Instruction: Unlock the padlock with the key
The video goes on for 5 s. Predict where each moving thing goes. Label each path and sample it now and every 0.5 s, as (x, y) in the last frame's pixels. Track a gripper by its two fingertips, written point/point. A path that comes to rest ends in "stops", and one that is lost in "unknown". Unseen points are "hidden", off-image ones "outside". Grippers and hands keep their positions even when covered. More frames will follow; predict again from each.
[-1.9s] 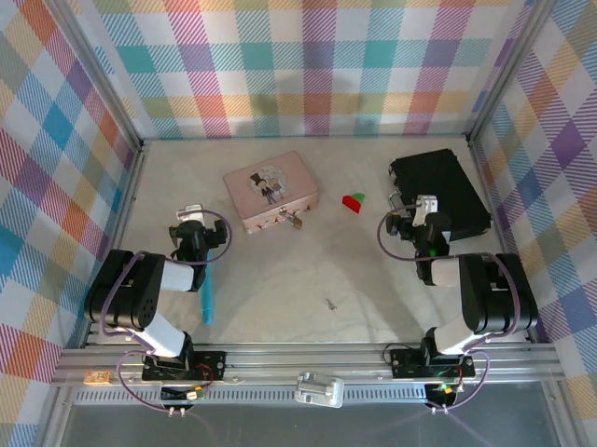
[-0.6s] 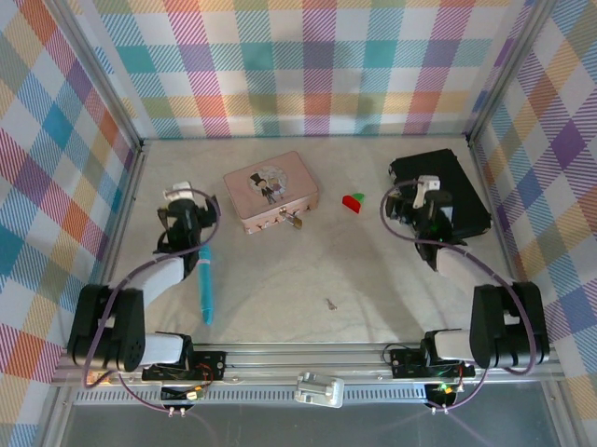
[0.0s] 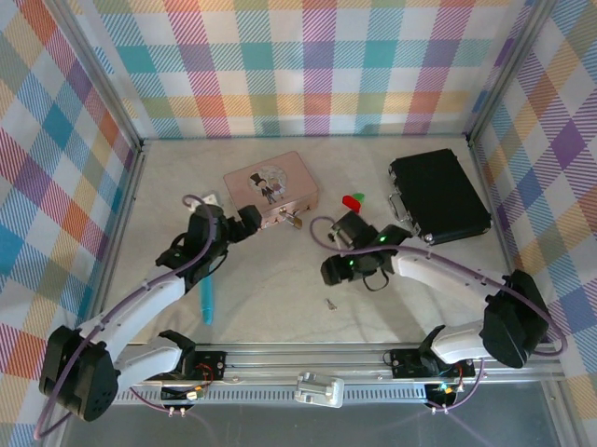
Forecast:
small silver key: (331, 305) hidden (331, 305) (330, 297) (328, 277) (324, 239) (322, 227) (320, 222) (318, 215) stops
robot's left gripper: (226, 224)/(253, 211) (242, 233)/(270, 219) (240, 230)/(267, 216) (238, 229)/(265, 214) (257, 225)/(281, 212) (299, 224)/(317, 218) (308, 218)/(319, 216) (315, 212)/(315, 212) (315, 200)/(315, 200) stops
robot's right gripper: (328, 276)/(348, 271) (331, 309)/(345, 307) (331, 308)/(340, 308) (335, 305)/(336, 305) (337, 260)/(337, 260) (327, 231)/(327, 231) (322, 223)/(322, 223) (320, 220)/(320, 220) (327, 207)/(339, 207) (322, 204)/(323, 204) (321, 212)/(323, 211)

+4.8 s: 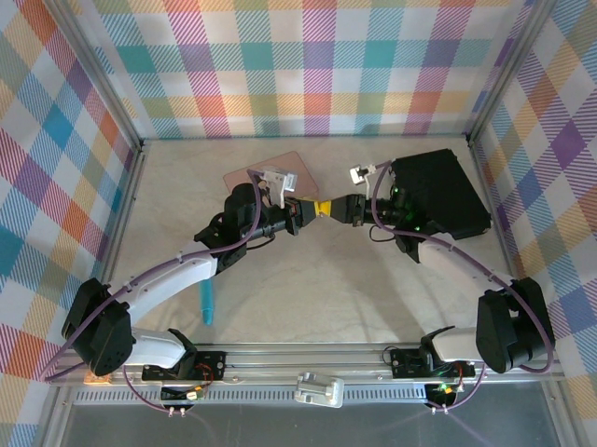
small silver key: (320, 211) (319, 211) (319, 211) (319, 211) (324, 212) (345, 222) (349, 227) (349, 231) (347, 233) (344, 234) (339, 233)
robot's left gripper: (318, 203)/(318, 203) (319, 199)/(319, 199) (319, 199)/(319, 199) (320, 198)/(320, 198) (276, 198)/(295, 194) (281, 226)/(304, 220) (284, 228)/(305, 219) (286, 218)/(299, 211) (284, 220)/(292, 217) (288, 217)/(293, 216) (285, 224)/(289, 222)
robot's right gripper: (321, 207)/(322, 206) (320, 213)/(321, 212) (320, 210)/(321, 210) (319, 207)/(319, 207) (327, 213)/(327, 213) (351, 228)/(351, 228) (355, 233)/(355, 233) (352, 234)/(353, 234) (352, 236)/(353, 236) (349, 233)/(350, 233) (344, 235)/(344, 235)

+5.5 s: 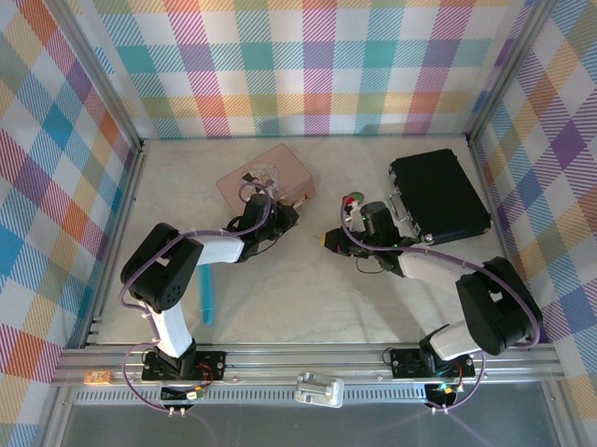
small silver key: (319, 237) (306, 228) (302, 221) (301, 220) (299, 220) (298, 219) (298, 218) (298, 217) (298, 218) stops
robot's right gripper: (323, 240)/(323, 240) (310, 232)/(311, 232) (306, 224)/(306, 224) (303, 224)/(303, 224) (301, 221)/(301, 221) (300, 221)/(300, 221) (301, 221)/(301, 221) (301, 219)/(301, 219) (301, 217)/(301, 217) (300, 218)/(300, 219) (301, 223)/(301, 223)

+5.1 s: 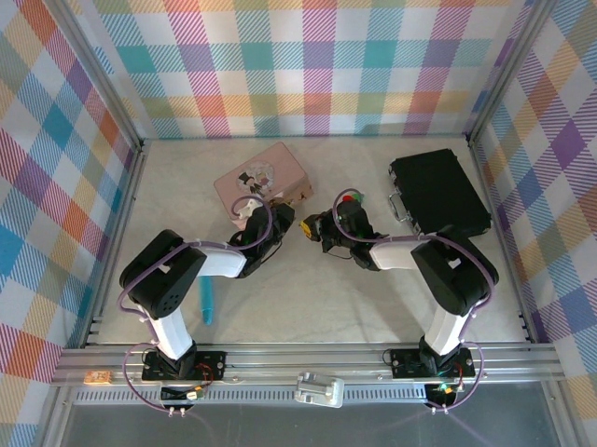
pink illustrated case: (263, 185) (265, 182) (266, 179) (267, 176) (262, 171) (268, 174) (276, 186) (276, 191) (275, 196) stops
small silver key: (298, 223) (298, 221) (297, 218) (295, 213) (289, 204) (294, 210) (298, 217) (297, 228) (295, 238) (294, 249) (292, 248)
robot's left gripper: (290, 210)/(291, 208) (292, 211)/(294, 209) (292, 210)/(294, 208) (293, 200)/(294, 198) (285, 191)/(286, 189) (289, 197)/(291, 194) (293, 202)/(295, 199) (301, 209)/(302, 206) (297, 219)/(300, 217) (290, 235)/(293, 233) (271, 239)/(290, 229)
robot's right gripper: (301, 223)/(301, 224) (301, 226)/(301, 227) (298, 222)/(298, 222) (297, 214)/(297, 215) (290, 204)/(290, 205) (296, 209)/(296, 210) (298, 211)/(300, 221) (306, 211)/(309, 219) (313, 224)/(318, 231) (310, 214)/(316, 218) (309, 213)/(317, 218)

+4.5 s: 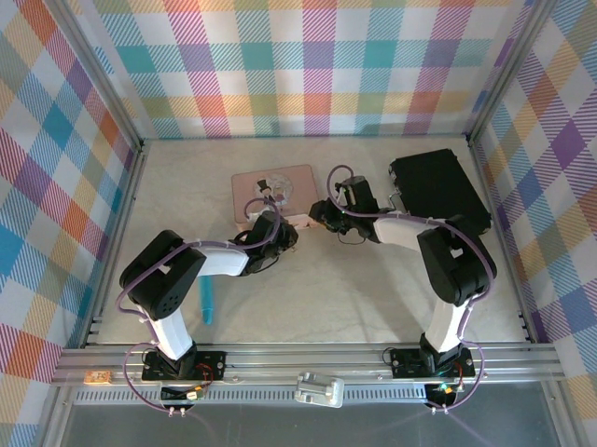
small silver key: (294, 249) (292, 248) (292, 248) (292, 248) (280, 251) (277, 252) (276, 252) (276, 251) (285, 247) (294, 242) (298, 236)
robot's left gripper: (289, 235)/(294, 233) (271, 239)/(290, 229) (269, 243)/(287, 234) (250, 242)/(268, 232) (255, 244)/(272, 233) (269, 239)/(286, 233) (277, 239)/(288, 237) (277, 239)/(288, 237) (284, 240)/(287, 239) (293, 236)/(296, 234) (299, 217)/(300, 215)
robot's right gripper: (310, 214)/(316, 218) (309, 213)/(317, 218) (301, 232)/(308, 233) (297, 232)/(301, 232) (285, 239)/(290, 238) (311, 230)/(317, 230) (320, 232)/(326, 232) (321, 231)/(326, 232) (320, 232)/(326, 233) (319, 240)/(324, 242) (304, 232)/(310, 236)

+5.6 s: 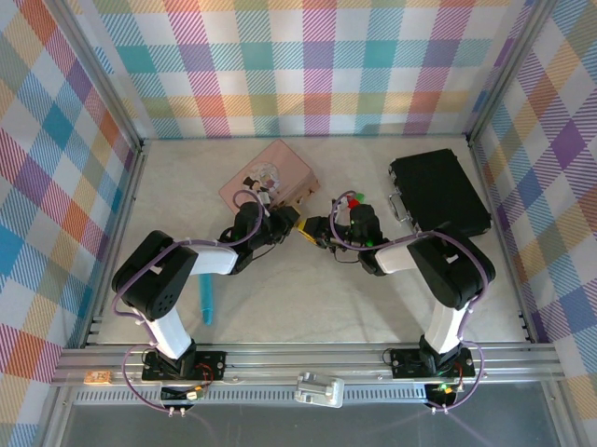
pink illustrated case: (269, 185) (263, 177) (257, 169) (255, 170) (256, 173) (260, 177) stops
small silver key: (298, 226) (293, 216) (289, 206) (289, 206) (290, 210) (293, 214) (294, 216) stops
robot's left gripper: (299, 215)/(300, 213) (298, 211)/(299, 209) (287, 191)/(288, 189) (287, 194)/(288, 192) (288, 198)/(288, 196) (291, 206)/(292, 204) (290, 205)/(291, 202) (290, 206)/(291, 204) (287, 198)/(288, 196) (286, 192)/(287, 190) (288, 200)/(289, 198)
robot's right gripper: (298, 227)/(300, 229) (299, 224)/(299, 224) (290, 204)/(290, 204) (294, 204)/(293, 205) (292, 205)/(294, 210) (297, 211)/(298, 216) (294, 213)/(295, 217) (295, 218)/(295, 218) (294, 208)/(294, 209) (295, 203)/(294, 203) (297, 203)/(296, 211)

